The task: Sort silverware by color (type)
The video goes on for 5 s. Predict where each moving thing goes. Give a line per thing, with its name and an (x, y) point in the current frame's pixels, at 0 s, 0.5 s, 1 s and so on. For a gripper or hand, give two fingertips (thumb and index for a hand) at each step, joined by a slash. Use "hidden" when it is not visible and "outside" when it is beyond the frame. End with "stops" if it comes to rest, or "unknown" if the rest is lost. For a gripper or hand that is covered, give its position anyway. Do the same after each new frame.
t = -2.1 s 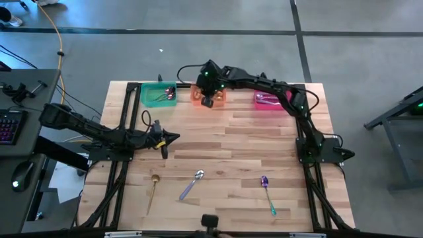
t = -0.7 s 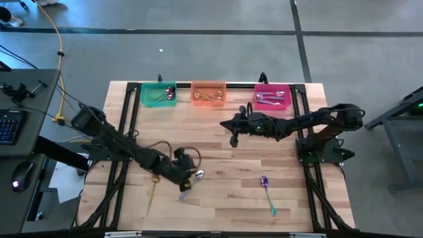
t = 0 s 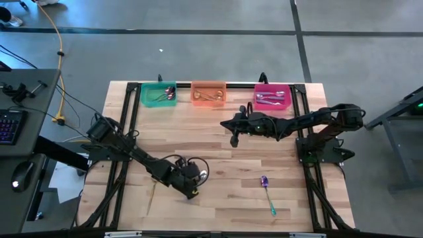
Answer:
silver spoon with lavender handle: (194, 184) (200, 186) (202, 186) (202, 182) (200, 171) (201, 157) (204, 152) (203, 152) (208, 140) hidden (266, 99)
robot's left gripper: (196, 175)/(198, 180) (199, 176)/(202, 181) (203, 175)/(205, 180) (202, 171)/(202, 172) (202, 168)/(202, 168) (206, 154)/(206, 154) (208, 150)/(208, 150) (207, 148)/(207, 148) (197, 138)/(198, 142) (189, 138)/(189, 141) (189, 138)/(189, 141)
robot's right gripper: (220, 124)/(220, 124) (220, 124)/(220, 124) (220, 124)/(220, 124) (221, 124)/(221, 124) (224, 128)/(224, 128) (220, 149)/(221, 147) (201, 161)/(200, 152) (196, 154)/(196, 153) (203, 140)/(203, 139) (252, 101)/(253, 101) (276, 92)/(276, 92)

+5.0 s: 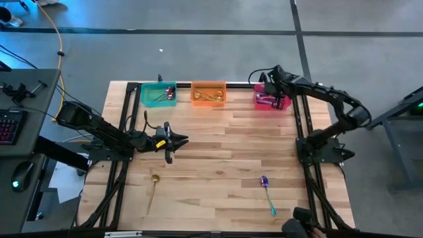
robot's left gripper: (189, 138)/(189, 141) (189, 138)/(189, 141) (189, 139)/(189, 141) (195, 147)/(196, 149) (180, 167)/(181, 170) (155, 183)/(159, 186) (150, 184)/(154, 187) (151, 183)/(154, 185) (161, 168)/(162, 168) (187, 124)/(187, 124) (211, 87)/(211, 87)
robot's right gripper: (276, 92)/(276, 92) (274, 97)/(274, 95) (263, 89)/(263, 89) (246, 106)/(246, 106) (236, 120)/(236, 120) (237, 120)/(237, 120) (237, 123)/(237, 123) stops

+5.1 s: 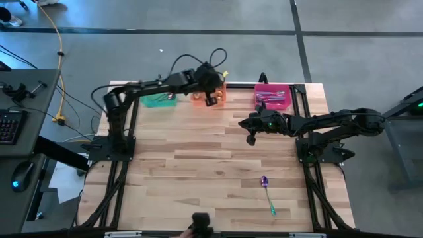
iridescent purple and teal spoon: (268, 194) (268, 194) (268, 194) (268, 194) (268, 194) (268, 194) (268, 195) (267, 195) (265, 195) (263, 196) (250, 189)
human hand: (195, 235)/(191, 229) (193, 228)/(190, 218) outside outside outside outside outside outside outside outside outside
robot's left gripper: (215, 86)/(215, 86) (214, 89)/(214, 89) (214, 88)/(215, 90) (211, 96)/(211, 96) (203, 117)/(203, 117) (202, 127)/(202, 127) (202, 130)/(202, 130) (202, 134)/(202, 134) (201, 140)/(201, 140) (201, 144)/(201, 144) (208, 152)/(208, 152)
robot's right gripper: (238, 124)/(238, 124) (238, 124)/(238, 124) (238, 124)/(238, 124) (243, 125)/(243, 125) (257, 154)/(257, 154) (271, 181)/(272, 180) (270, 190)/(274, 186) (267, 193)/(270, 190) (260, 195)/(263, 192) (260, 194)/(262, 192) (246, 185)/(246, 185)

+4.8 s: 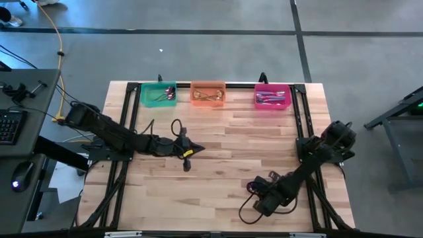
iridescent purple and teal spoon: (262, 196) (232, 178) (207, 165) (201, 161) (201, 160) (197, 141) (174, 105) hidden hidden hidden (162, 97)
robot's left gripper: (204, 148)/(204, 148) (203, 155)/(203, 155) (199, 156)/(198, 160) (205, 158)/(204, 166) (208, 162)/(208, 163) (207, 142)/(207, 142) (173, 104)/(173, 104) (158, 89)/(159, 89) (156, 93)/(157, 93) (164, 89)/(165, 91) (187, 101)/(187, 101)
robot's right gripper: (257, 191)/(257, 191) (229, 176)/(229, 176) (203, 163)/(203, 163) (200, 161)/(200, 161) (200, 160)/(200, 160) (207, 142)/(208, 139) (241, 123)/(241, 122) (247, 123)/(247, 123) (247, 123)/(247, 123) (250, 122)/(250, 122) (239, 124)/(239, 124)

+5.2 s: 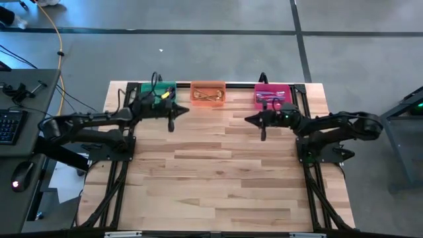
human hand: outside outside outside outside outside outside outside outside outside (22, 202)/(10, 185) (32, 187)/(23, 170)
robot's left gripper: (189, 109)/(189, 109) (180, 121)/(180, 121) (171, 118)/(171, 118) (166, 115)/(166, 115) (166, 118)/(166, 118) (167, 121)/(167, 121) stops
robot's right gripper: (244, 119)/(244, 119) (256, 109)/(256, 109) (260, 107)/(260, 107) (261, 105)/(261, 105) (265, 107)/(265, 107) (271, 113)/(271, 113) stops

